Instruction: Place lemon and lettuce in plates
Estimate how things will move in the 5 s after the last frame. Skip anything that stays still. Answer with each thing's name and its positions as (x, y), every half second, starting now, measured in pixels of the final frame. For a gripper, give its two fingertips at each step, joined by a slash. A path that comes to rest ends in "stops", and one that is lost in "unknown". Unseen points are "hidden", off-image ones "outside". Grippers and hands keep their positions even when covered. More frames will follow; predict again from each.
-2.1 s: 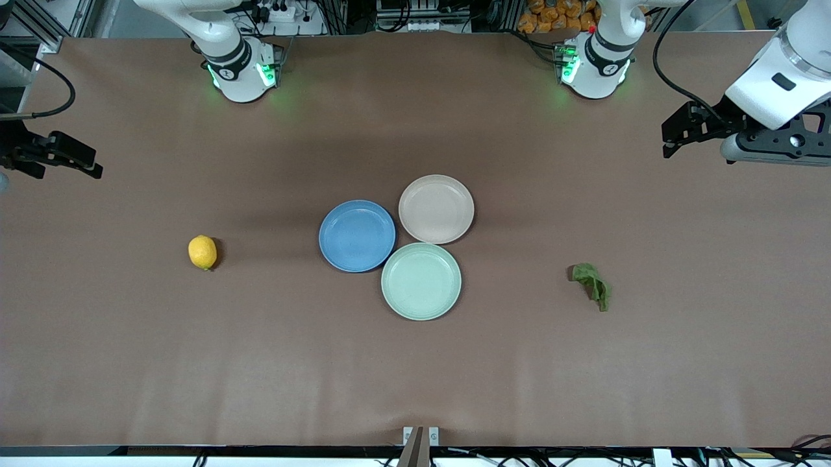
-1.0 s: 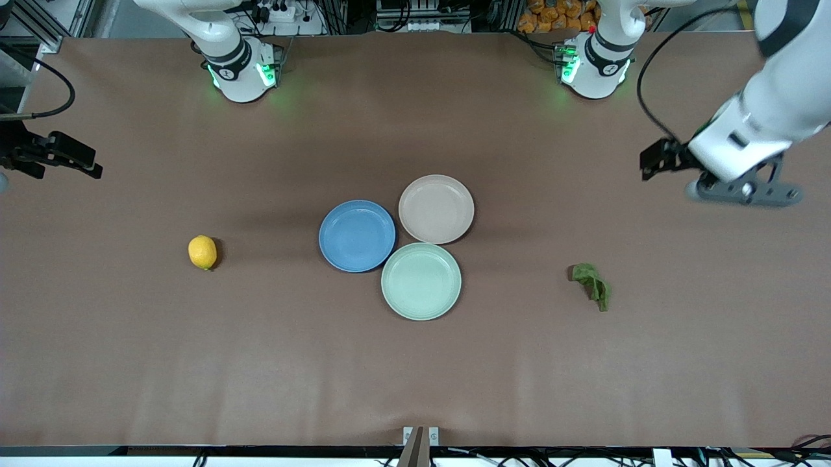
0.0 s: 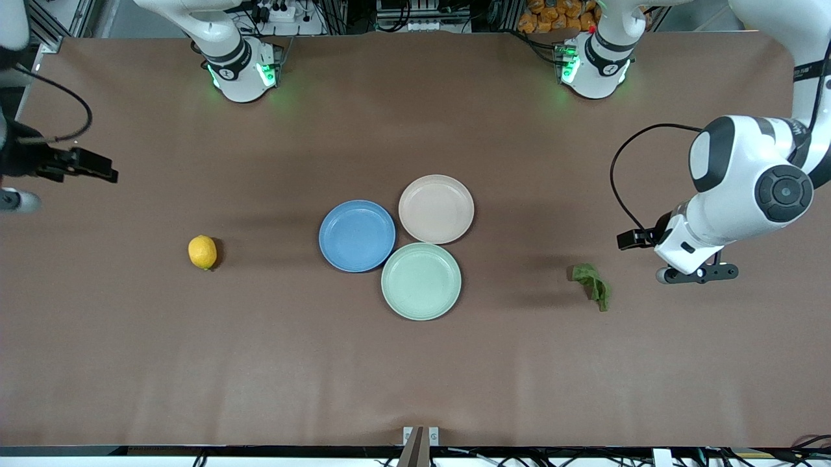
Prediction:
green lettuce leaf: (592, 284) (592, 284) (592, 284) (592, 284) (592, 284) (593, 284) (595, 285) (575, 269) (547, 244) (512, 226) (481, 205)
robot's left gripper: (623, 246)/(663, 243) (607, 262)/(643, 254) (592, 273)/(625, 264) (585, 281)/(617, 272) (579, 281)/(610, 271) (584, 282)/(601, 277) (591, 281)/(593, 281) (579, 265)/(580, 264) (548, 241)/(550, 240) (512, 224)/(514, 224) (481, 203)/(483, 203)
robot's right gripper: (67, 177)/(116, 178) (100, 209)/(145, 210) (132, 229)/(172, 229) (155, 238)/(192, 239) (168, 243)/(204, 244) (178, 248)/(212, 248) (184, 251)/(217, 252) (188, 254)/(221, 254) (190, 255)/(221, 256) (198, 257)/(218, 257) (202, 253)/(222, 253)

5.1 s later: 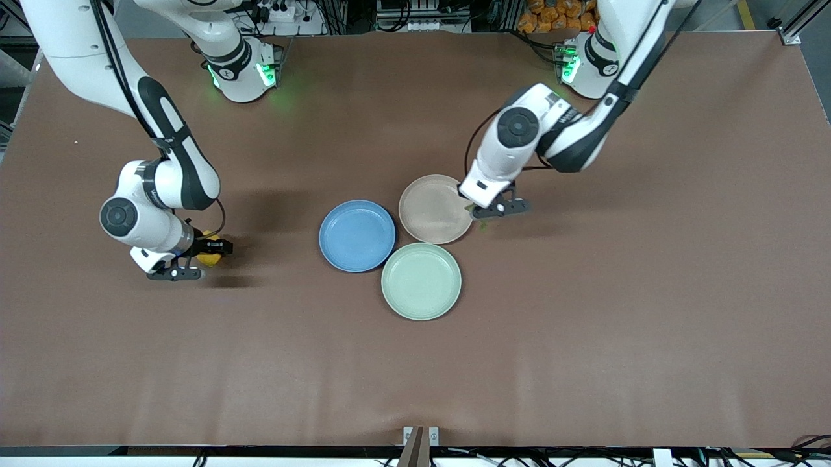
yellow lemon: (208, 250) (239, 248) (271, 246) (303, 243) (330, 239) (348, 238) stops
green lettuce leaf: (475, 201) (466, 198) (457, 195) (449, 193) (451, 198) stops
robot's left gripper: (477, 199)/(478, 199) (462, 187)/(463, 186) (453, 182)/(454, 182) (453, 186)/(454, 186) (448, 193)/(454, 192) (443, 211)/(474, 206) (463, 235)/(497, 227) (492, 250)/(528, 239) (537, 260)/(576, 248) (554, 241)/(594, 228) (584, 215)/(624, 203)
robot's right gripper: (205, 253)/(224, 253) (217, 255)/(237, 253) (252, 253)/(272, 250) (295, 244)/(316, 243) (322, 237)/(343, 237) (341, 238)/(361, 239) (346, 241)/(366, 241) (343, 241)/(369, 241) (337, 243)/(369, 244) (322, 251)/(357, 254) (286, 267)/(323, 268)

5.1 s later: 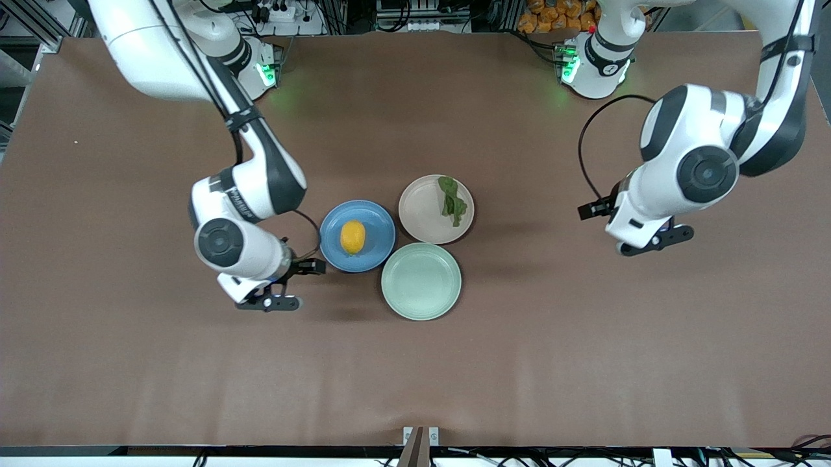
robot's left gripper: (588, 212)/(629, 200) (592, 198)/(632, 188) (606, 196)/(647, 187) (640, 212)/(685, 203) (652, 185)/(703, 182) (662, 158)/(717, 161) (673, 151)/(731, 152) (672, 151)/(729, 154) (674, 150)/(731, 154) (678, 149)/(737, 152) (689, 150)/(745, 153)
robot's right gripper: (279, 270)/(317, 270) (248, 280)/(286, 277) (203, 279)/(243, 277) (166, 281)/(207, 279) (144, 258)/(187, 257) (128, 229)/(172, 229) (106, 200)/(153, 201) (66, 181)/(117, 183) (34, 174)/(87, 178) (46, 178)/(99, 180) (48, 169)/(100, 171)

